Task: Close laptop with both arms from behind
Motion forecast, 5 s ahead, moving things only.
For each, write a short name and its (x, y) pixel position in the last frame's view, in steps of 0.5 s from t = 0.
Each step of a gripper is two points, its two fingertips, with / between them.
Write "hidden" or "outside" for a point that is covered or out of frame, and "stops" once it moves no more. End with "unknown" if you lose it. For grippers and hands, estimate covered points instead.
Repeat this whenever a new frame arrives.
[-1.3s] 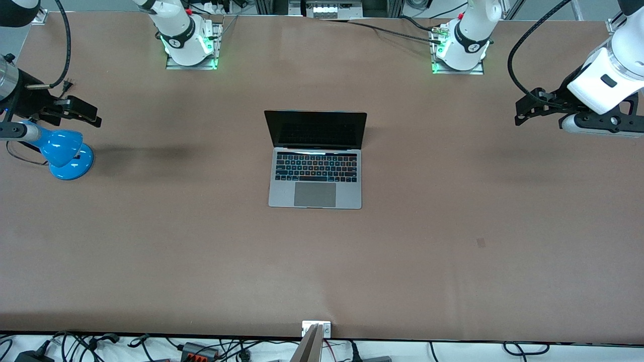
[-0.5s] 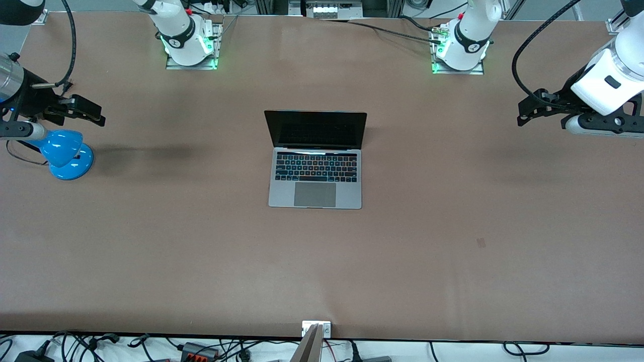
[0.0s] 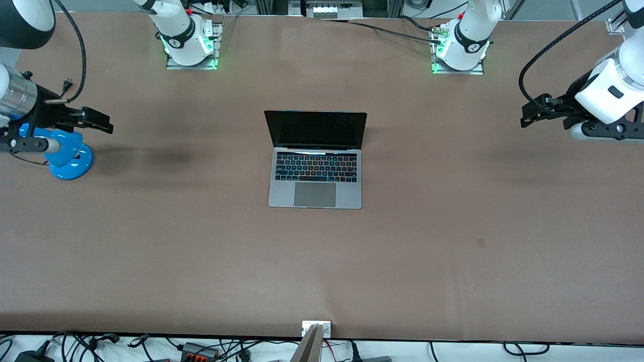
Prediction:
silver laptop: (316, 160) (316, 160) (316, 160) (316, 160) (316, 160) (316, 160) (316, 160) (316, 160) (316, 161) (316, 166) (315, 173)
robot's left gripper: (523, 124)/(562, 126) (528, 128)/(555, 128) (499, 112)/(499, 112) (445, 97)/(446, 97) (400, 93)/(401, 93) (376, 90)/(376, 90) (363, 95)/(363, 95) (355, 98)/(355, 98) (356, 111)/(356, 111) (354, 118)/(354, 118) (352, 133)/(352, 133)
robot's right gripper: (75, 129)/(111, 130) (94, 130)/(106, 130) (110, 126)/(110, 126) (167, 117)/(167, 117) (225, 102)/(226, 102) (263, 96)/(263, 96) (275, 107)/(276, 107) (277, 110)/(278, 110) (281, 116)/(282, 116) (281, 127)/(281, 127) (280, 143)/(280, 142)

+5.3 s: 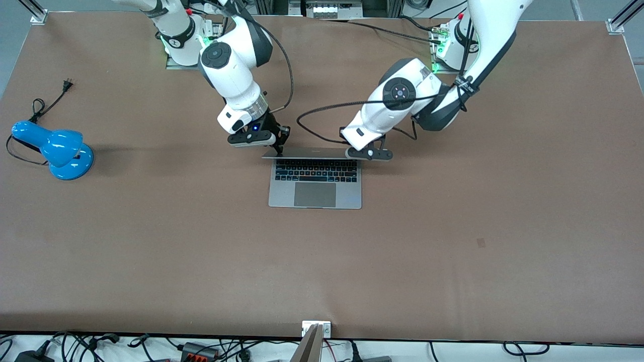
robot's left gripper: (353, 142)/(353, 142) (355, 158)/(355, 158) (353, 168)/(354, 168) (350, 177)/(350, 177) (352, 186)/(352, 186) (350, 187)/(350, 187) (350, 189)/(351, 189) (356, 190)/(356, 190) (388, 191)/(388, 191) (447, 178)/(447, 178) (495, 164)/(495, 164)
robot's right gripper: (280, 152)/(280, 152) (280, 163)/(281, 163) (279, 175)/(279, 175) (281, 183)/(281, 183) (283, 185)/(283, 185) (283, 185)/(283, 185) (282, 185)/(282, 185) (271, 179)/(271, 179) (244, 156)/(245, 156) (162, 139)/(174, 138) (70, 132)/(108, 134)

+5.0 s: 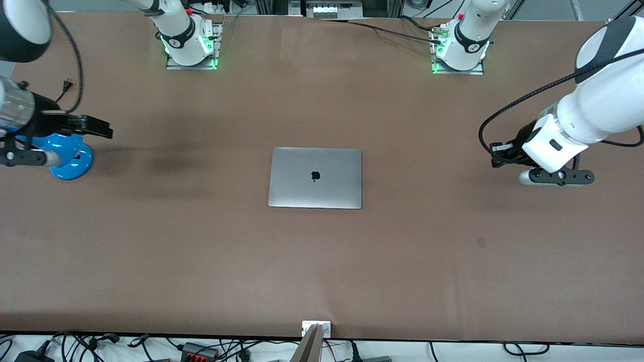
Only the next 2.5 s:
robot's left gripper: (494, 164)/(494, 164) (506, 160)/(507, 160) (517, 144)/(541, 145) (517, 141)/(558, 143) (520, 131)/(560, 133) (519, 131)/(560, 133)
robot's right gripper: (73, 132)/(110, 134) (45, 125)/(85, 125) (58, 119)/(97, 118) stops

